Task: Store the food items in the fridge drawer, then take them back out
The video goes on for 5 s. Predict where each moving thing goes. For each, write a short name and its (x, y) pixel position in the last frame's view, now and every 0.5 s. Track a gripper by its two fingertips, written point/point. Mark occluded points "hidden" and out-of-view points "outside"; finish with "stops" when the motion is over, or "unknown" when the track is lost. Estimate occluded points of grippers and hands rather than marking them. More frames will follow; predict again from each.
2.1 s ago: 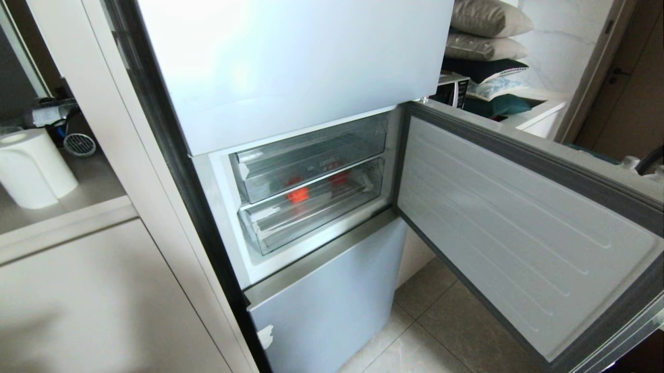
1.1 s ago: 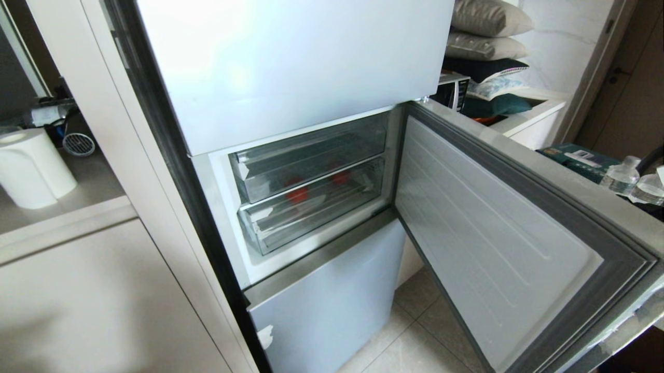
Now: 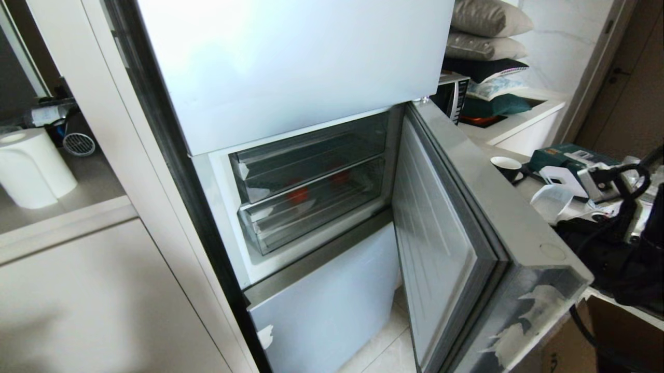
silver middle fridge door: (472, 254) (402, 231) (331, 208) (315, 198) stops
right gripper: (526, 233)/(532, 228) (439, 207)/(445, 203) (353, 181)/(358, 178) (340, 208)/(346, 205) (485, 271)/(490, 266) (609, 323)/(614, 317) outside outside outside outside outside

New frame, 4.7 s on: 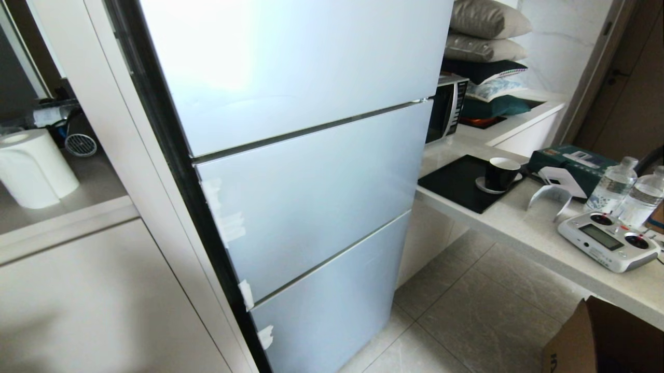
left gripper: outside outside outside outside outside (47, 255)/(51, 261) (156, 240)/(159, 247) (188, 193)/(190, 200) (195, 188)/(197, 195) (199, 188)/(201, 195) (210, 197)/(212, 204)

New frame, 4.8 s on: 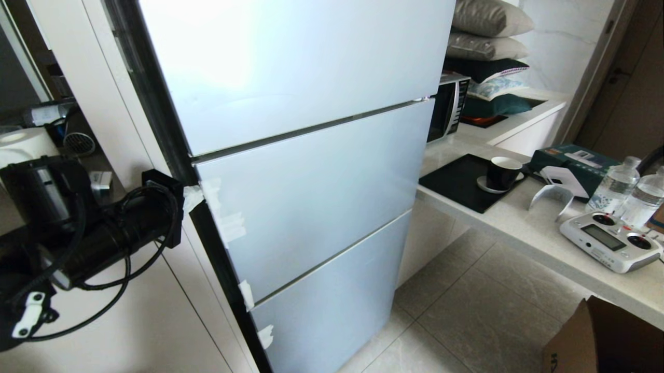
silver middle fridge door: (314, 198) (321, 205) (328, 211) (358, 224) (471, 246) (527, 234) (537, 222) (538, 218) (539, 214) (559, 217) (592, 225)
clear plastic fridge drawer: hidden hidden hidden (312, 204) (312, 204) (312, 204) (312, 204) (312, 204) (312, 204) (341, 204) (395, 205)
small orange pumpkin: hidden hidden hidden hidden (297, 192) (297, 192) (297, 192) (297, 192) (297, 192) (323, 190) (371, 190)
round red fruit: hidden hidden hidden hidden (337, 174) (337, 174) (337, 174) (337, 174) (337, 174) (364, 175) (415, 178)
left gripper: (201, 189)/(203, 196) (222, 210)/(224, 217) (243, 231)/(245, 238) (218, 299)/(222, 308) (217, 257)/(221, 265) (88, 266)/(94, 275) outside outside outside outside outside

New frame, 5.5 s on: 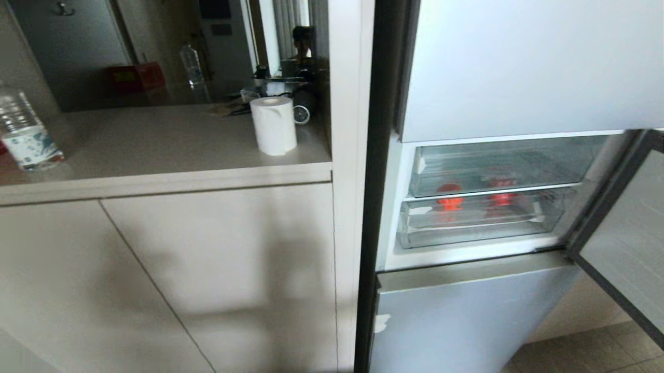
silver middle fridge door: (633, 235) (642, 253) stops
clear plastic fridge drawer: (483, 217) (515, 223) (521, 224) stops
small orange pumpkin: (449, 198) (475, 202) stops
round red fruit: (502, 193) (532, 200) (537, 201) stops
right gripper: outside outside outside outside (562, 296)/(582, 292) (470, 263)/(503, 256) (436, 241)/(471, 234) (437, 237)/(474, 231) (433, 230)/(471, 225) (430, 226)/(468, 221) (429, 224)/(460, 221)

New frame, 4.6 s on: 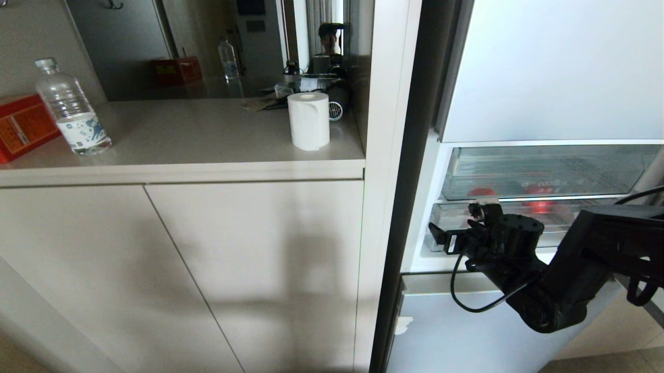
clear plastic fridge drawer: (521, 224) (521, 224) (521, 224) (524, 226) (527, 230) (532, 235) (539, 241) (539, 241) (539, 241) (540, 242) (543, 249)
small orange pumpkin: (480, 203) (480, 203) (480, 203) (482, 205) (484, 207) (493, 215) (502, 224) (503, 225) (503, 225) (504, 225) (510, 233)
round red fruit: (537, 201) (537, 201) (537, 201) (540, 202) (542, 204) (553, 212) (564, 221) (565, 222) (565, 222) (566, 222) (575, 229)
right gripper: (430, 225)/(468, 221) (429, 224)/(458, 221) (428, 223)/(448, 221) (432, 225)/(446, 224) (437, 229)/(445, 228) (445, 250)/(462, 248) (454, 274)/(481, 271) (492, 274)/(535, 271) (507, 246)/(548, 242) (522, 221)/(560, 215) (520, 236)/(561, 230)

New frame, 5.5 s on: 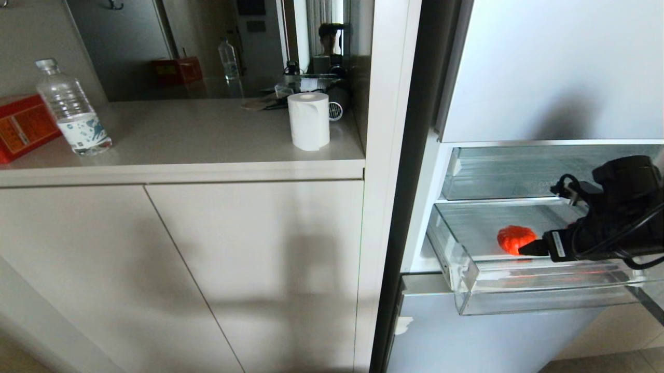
clear plastic fridge drawer: (546, 255) (551, 264) (555, 271) (555, 271) (555, 271) (556, 272) (557, 275) stops
small orange pumpkin: (517, 240) (527, 253) (536, 262) (536, 262) (536, 262) (537, 263) (539, 266) stops
round red fruit: (583, 236) (596, 248) (606, 257) (606, 257) (606, 257) (607, 258) (610, 261) (613, 264) stops
right gripper: (519, 251)/(561, 243) (545, 264)/(588, 258) (566, 275)/(610, 268) (580, 282)/(625, 275) (574, 280)/(618, 272) (562, 268)/(604, 261) (557, 261)/(599, 254) (552, 253)/(594, 247) (542, 251)/(583, 245) (528, 255)/(568, 248) (513, 258)/(553, 251)

